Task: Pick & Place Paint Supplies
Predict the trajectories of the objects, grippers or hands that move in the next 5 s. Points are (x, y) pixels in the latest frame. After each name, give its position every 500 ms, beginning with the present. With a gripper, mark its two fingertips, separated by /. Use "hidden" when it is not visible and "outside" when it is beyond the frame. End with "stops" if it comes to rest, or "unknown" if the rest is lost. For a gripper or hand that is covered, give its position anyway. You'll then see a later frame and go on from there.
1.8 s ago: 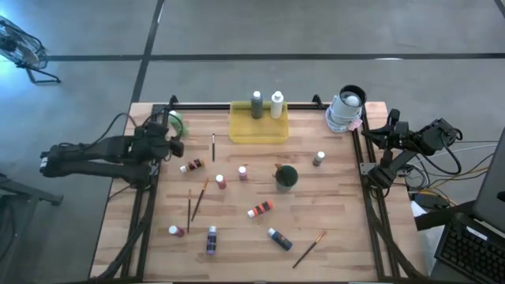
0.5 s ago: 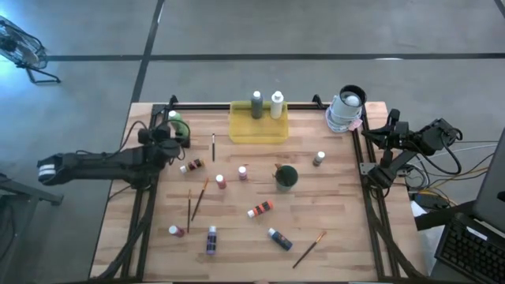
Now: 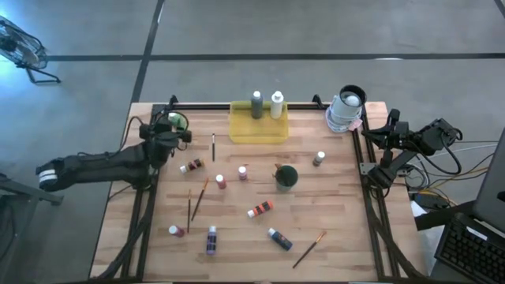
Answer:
green paint bottle: (177, 125) (177, 125) (177, 125) (177, 125) (178, 125) (181, 125) (191, 113) (215, 94) (224, 99) (233, 104) (238, 106)
robot's left gripper: (166, 117)/(179, 119) (167, 115)/(180, 116) (169, 113)/(182, 114) (169, 112)/(180, 112) (172, 112)/(178, 112) (177, 112)/(183, 113) (181, 99)/(187, 101) (213, 79)/(218, 82) (239, 81)/(243, 84) (236, 90)/(240, 93) (239, 92)/(243, 95)

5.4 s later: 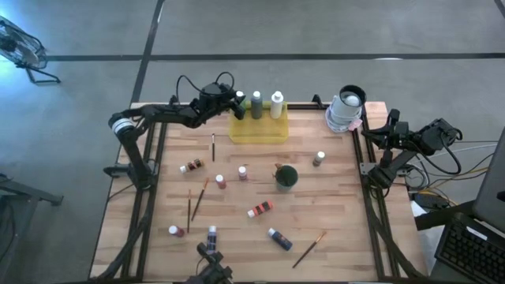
robot's left gripper: (240, 91)/(243, 95) (239, 93)/(243, 96) (237, 91)/(244, 97) (235, 86)/(243, 93) (224, 65)/(233, 72) (183, 87)/(194, 90) (194, 113)/(205, 114) (200, 123)/(210, 124) (208, 128)/(217, 129) (207, 134)/(216, 134) (208, 135)/(217, 136)

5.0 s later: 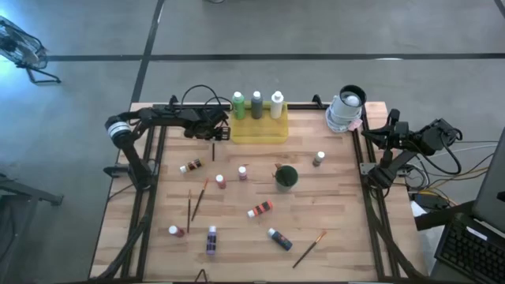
thin black paintbrush: (213, 148) (213, 147) (211, 146) (217, 131) (227, 111) (236, 101) (239, 102) (239, 101) (239, 100) (239, 100) (243, 100)
robot's left gripper: (208, 135)/(217, 136) (211, 132)/(215, 133) (214, 134)/(214, 134) (217, 113)/(217, 113) (225, 79)/(225, 79) (239, 80)/(239, 80) stops
robot's right gripper: (360, 133)/(360, 133) (360, 133)/(360, 133) (360, 133)/(360, 133) (360, 133)/(360, 133) (360, 133)/(360, 133) (360, 133)/(360, 133) (364, 125)/(364, 125) (403, 86)/(403, 86) (359, 98)/(359, 98) (323, 110)/(323, 110) (295, 96)/(295, 96)

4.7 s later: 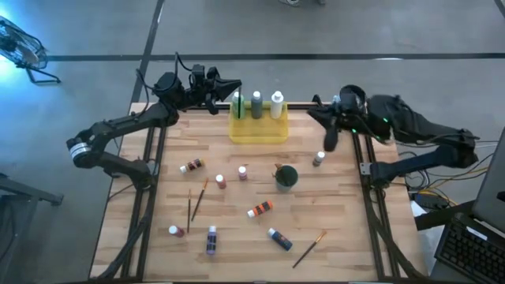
thin black paintbrush: (239, 100) (246, 100) (253, 100) (260, 100) (267, 100) (265, 101) (270, 112) (280, 139) (290, 166) (286, 171) (283, 174)
robot's left gripper: (240, 81)/(240, 81) (240, 81)/(240, 81) (245, 79)/(245, 79) (263, 81)/(263, 81) (269, 83)/(269, 83) (269, 83)/(269, 84) (265, 75)/(265, 79) (241, 67)/(242, 74) (194, 63)/(198, 69) (174, 60)/(178, 66) (184, 61)/(188, 66)
robot's right gripper: (306, 111)/(306, 110) (285, 97)/(285, 97) (264, 99)/(267, 93) (261, 99)/(266, 90) (266, 92)/(269, 88) (268, 92)/(268, 91) (274, 107)/(274, 107) (291, 140)/(291, 140) (296, 157)/(296, 157) (288, 166)/(288, 166) (283, 170)/(283, 169)

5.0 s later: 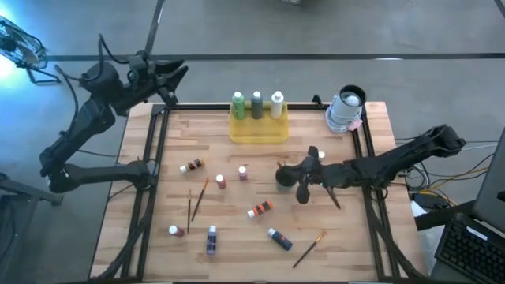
robot's left gripper: (184, 61)/(188, 66) (200, 64)/(204, 69) (218, 70)/(222, 75) (233, 85)/(236, 87) (221, 98)/(221, 101) (202, 132)/(204, 135) (187, 142)/(189, 147) (181, 147)/(184, 156) (190, 154)/(193, 162) (192, 155)/(194, 163) (187, 159)/(189, 168)
robot's right gripper: (283, 170)/(283, 169) (294, 156)/(294, 156) (302, 144)/(302, 144) (311, 131)/(311, 131) (313, 130)/(313, 130) (321, 127)/(321, 127) stops

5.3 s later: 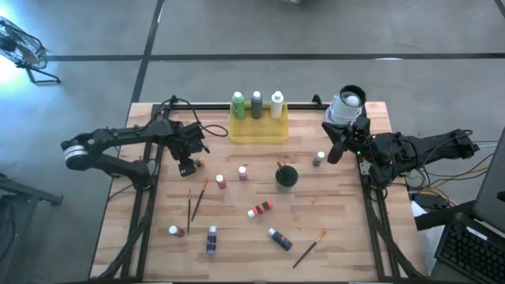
small brown paint bottle: (192, 166) (192, 166) (192, 166) (192, 166) (192, 166) (192, 166) (192, 165) (192, 165) (195, 160) (199, 153) (203, 147)
robot's left gripper: (187, 158)/(189, 166) (184, 161)/(189, 169) (184, 160)/(189, 167) (181, 163)/(185, 171) (180, 165)/(185, 173) (181, 165)/(185, 173) (183, 167)/(187, 174) (184, 167)/(187, 172) (185, 167)/(188, 173) (184, 168)/(187, 172) (203, 142)/(204, 148)
robot's right gripper: (322, 124)/(322, 124) (322, 123)/(322, 123) (323, 121)/(323, 121) (323, 120)/(323, 120) (322, 121)/(323, 121) (322, 121)/(323, 121) (322, 122)/(322, 122) (322, 122)/(322, 122) (322, 122)/(322, 122) (322, 122)/(322, 122) (313, 132)/(314, 132)

